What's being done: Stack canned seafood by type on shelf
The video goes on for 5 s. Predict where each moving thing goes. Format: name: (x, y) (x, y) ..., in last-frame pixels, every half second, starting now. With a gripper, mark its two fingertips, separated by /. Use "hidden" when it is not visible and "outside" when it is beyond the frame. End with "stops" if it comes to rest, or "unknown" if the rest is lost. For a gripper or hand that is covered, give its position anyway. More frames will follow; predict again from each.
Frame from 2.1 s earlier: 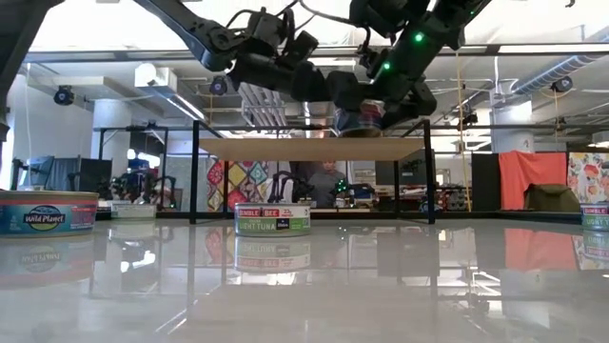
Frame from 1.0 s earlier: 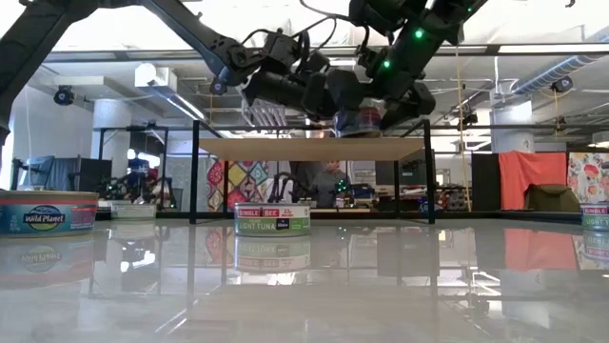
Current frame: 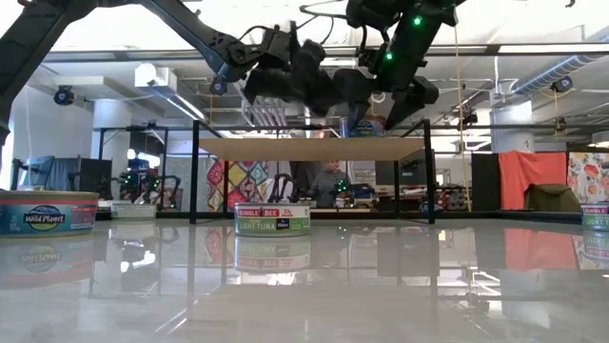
robot's left gripper: (358, 93)/(358, 93) (322, 54)/(322, 54) (274, 57)/(274, 57) (273, 63)/(273, 63) (268, 77)/(268, 77) (269, 62)/(269, 61) (269, 62)/(269, 62) (269, 62)/(269, 62) (269, 62)/(269, 62) (269, 55)/(269, 55) (269, 56)/(269, 56)
robot's right gripper: (350, 129)/(384, 129) (360, 107)/(392, 107) (354, 122)/(385, 119) (367, 123)/(396, 118) (379, 114)/(409, 110) (360, 112)/(391, 107) (365, 132)/(395, 126) (360, 133)/(391, 129) (355, 107)/(386, 106) (365, 114)/(396, 110) (367, 120)/(398, 112)

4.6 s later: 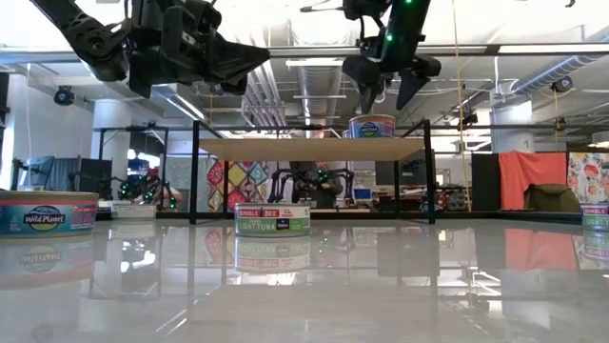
robot's left gripper: (269, 55)/(269, 55) (269, 56)/(269, 56) (269, 56)/(269, 56) (269, 56)/(269, 56) (269, 56)/(269, 56) (269, 56)/(269, 56) (269, 56)/(269, 56) (269, 55)/(268, 55) (239, 7)/(239, 7) outside (87, 142)/(87, 141)
robot's right gripper: (365, 115)/(396, 110) (369, 123)/(399, 114) (367, 125)/(398, 117) (366, 124)/(397, 117) (367, 120)/(397, 114) (365, 125)/(395, 118) (365, 124)/(395, 117) (360, 109)/(391, 105) (331, 32)/(360, 45) outside outside

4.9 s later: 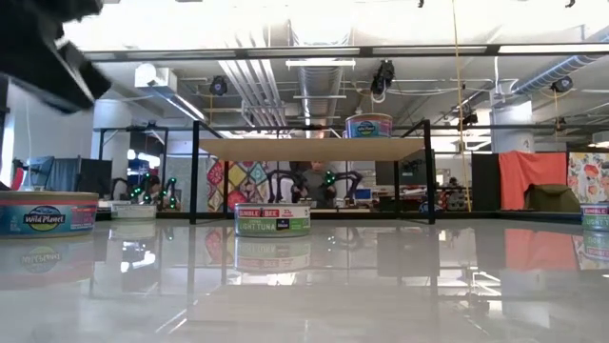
blue and pink salmon can: (44, 213) (44, 213) (44, 213) (58, 214) (92, 215) (126, 217) (167, 218) (220, 220) (241, 222) (232, 221) (228, 214)
robot's left gripper: (88, 111)/(88, 111) (93, 182)/(93, 182) (76, 162)/(76, 162) (74, 200)/(74, 200) (144, 174)/(144, 174) (42, 211)/(42, 211) (143, 234)/(143, 234) (198, 252)/(198, 252) (214, 246)/(214, 246) (198, 235)/(198, 235) (197, 236)/(197, 236)
robot's right gripper: outside outside/(342, 5) outside/(363, 18) outside/(383, 12) outside/(384, 29) (350, 91)/(346, 101) (333, 214)/(338, 176) (309, 220)/(324, 208) (247, 216)/(281, 211) (219, 235)/(262, 223) (227, 235)/(269, 225)

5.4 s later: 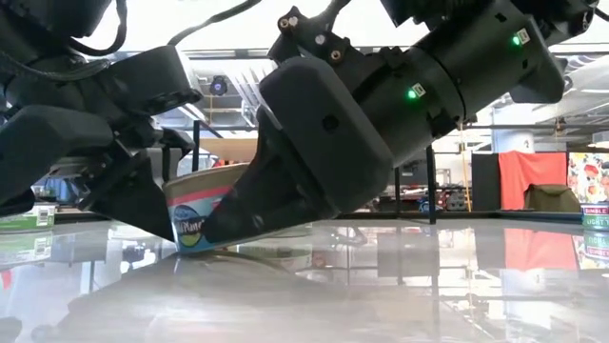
blue and pink salmon can: (226, 207) (237, 218) (260, 219) (262, 219) (263, 215) (288, 154) (358, 64) (372, 70) (367, 89) (367, 97) (369, 99)
robot's left gripper: (195, 246)/(195, 246) (181, 240)/(181, 240) (180, 225)/(180, 225) (205, 201)/(205, 201) (213, 217)/(213, 217) (162, 137)/(162, 137) outside (289, 18)/(289, 18) (303, 47)/(303, 47) (335, 64)/(335, 64) (356, 68)/(356, 68)
robot's right gripper: (213, 220)/(257, 211) (222, 235)/(264, 224) (259, 246)/(289, 227) (254, 244)/(284, 227) (248, 238)/(278, 226) (288, 146)/(303, 159) (363, 63)/(372, 72) (372, 84)/(379, 90) (366, 94)/(368, 103) (367, 101)/(367, 113) (370, 103)/(369, 114)

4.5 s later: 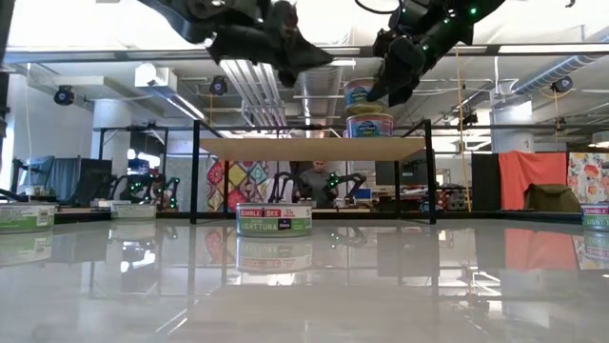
robot's left gripper: (333, 61)/(333, 61) (354, 67)/(354, 67) (371, 76)/(371, 76) (376, 82)/(376, 82) (378, 92)/(378, 92) (377, 94)/(377, 94) (375, 98)/(375, 98) (375, 99)/(375, 99) (377, 87)/(377, 87) (353, 38)/(353, 38) (322, 114)/(322, 114)
robot's right gripper: (367, 101)/(367, 113) (370, 103)/(369, 114) (371, 106)/(370, 117) (370, 107)/(369, 117) (369, 111)/(368, 121) (366, 108)/(367, 120) (373, 112)/(372, 125) (386, 110)/(385, 121) (388, 94)/(389, 105) (398, 99)/(398, 111) (402, 101)/(402, 109)

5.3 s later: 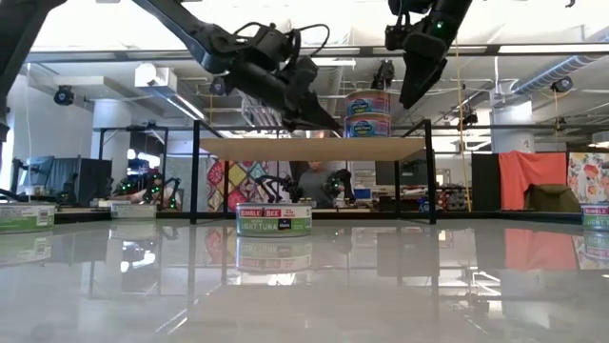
robot's left gripper: (337, 127)/(337, 127) (342, 128)/(342, 128) (343, 128)/(343, 128) (343, 128)/(343, 128) (343, 126)/(343, 126) (313, 78)/(313, 78) (278, 57)/(278, 57) (267, 75)/(267, 75) (182, 48)/(182, 48) outside outside
robot's right gripper: (401, 104)/(405, 109) (384, 105)/(390, 109) (380, 107)/(386, 110) (389, 98)/(395, 103) (384, 87)/(392, 93) (372, 101)/(384, 102) (373, 100)/(385, 101) (376, 101)/(388, 99) (373, 47)/(385, 51) outside/(370, 5) outside/(365, 3)

